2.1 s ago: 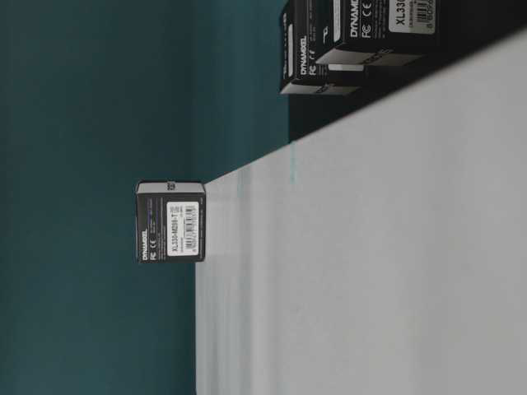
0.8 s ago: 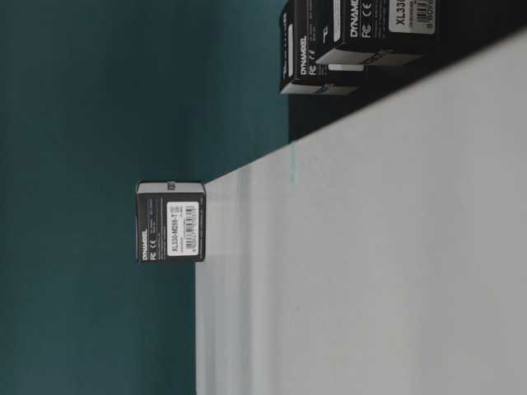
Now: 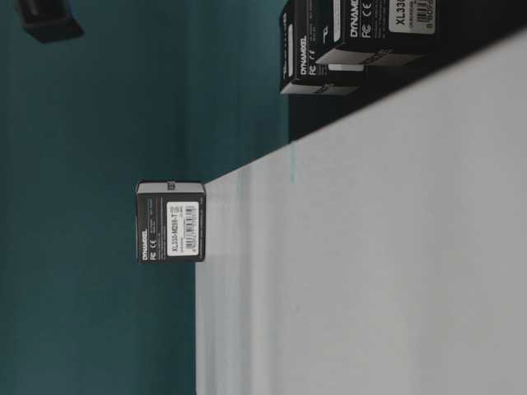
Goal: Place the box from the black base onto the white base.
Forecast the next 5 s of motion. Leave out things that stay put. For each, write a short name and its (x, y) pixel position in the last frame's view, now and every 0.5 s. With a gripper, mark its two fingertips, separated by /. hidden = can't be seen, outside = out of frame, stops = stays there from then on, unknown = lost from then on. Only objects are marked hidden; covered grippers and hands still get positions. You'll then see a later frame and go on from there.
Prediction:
black Dynamixel box: (323, 44) (322, 48) (322, 51) (322, 51) (273, 53) (213, 54) (155, 59) (106, 144) (97, 211) (130, 231) (162, 230)
black robot gripper: outside outside (349, 15)/(318, 39) (346, 36)/(319, 55) (296, 41)/(274, 56) (236, 42)/(220, 55) (177, 47)/(166, 57) (128, 135)/(124, 140) (120, 203)/(119, 203) (151, 222)/(149, 221) (184, 221)/(178, 221)

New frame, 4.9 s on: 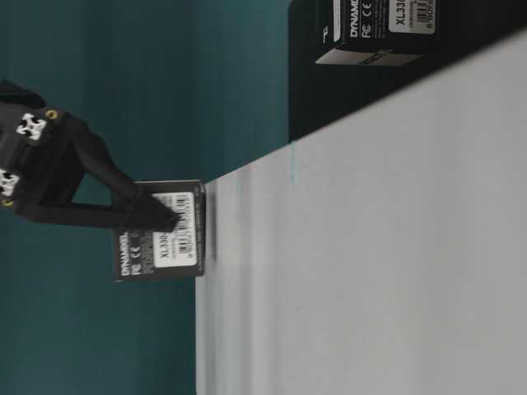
black Dynamixel box: (159, 230) (172, 230) (173, 226) stops
black robot gripper: (180, 221)/(175, 221) (195, 221)/(188, 221) (206, 212)/(187, 213) (215, 202)/(187, 206) (168, 157)/(146, 162) (103, 100)/(91, 105) outside outside outside outside outside

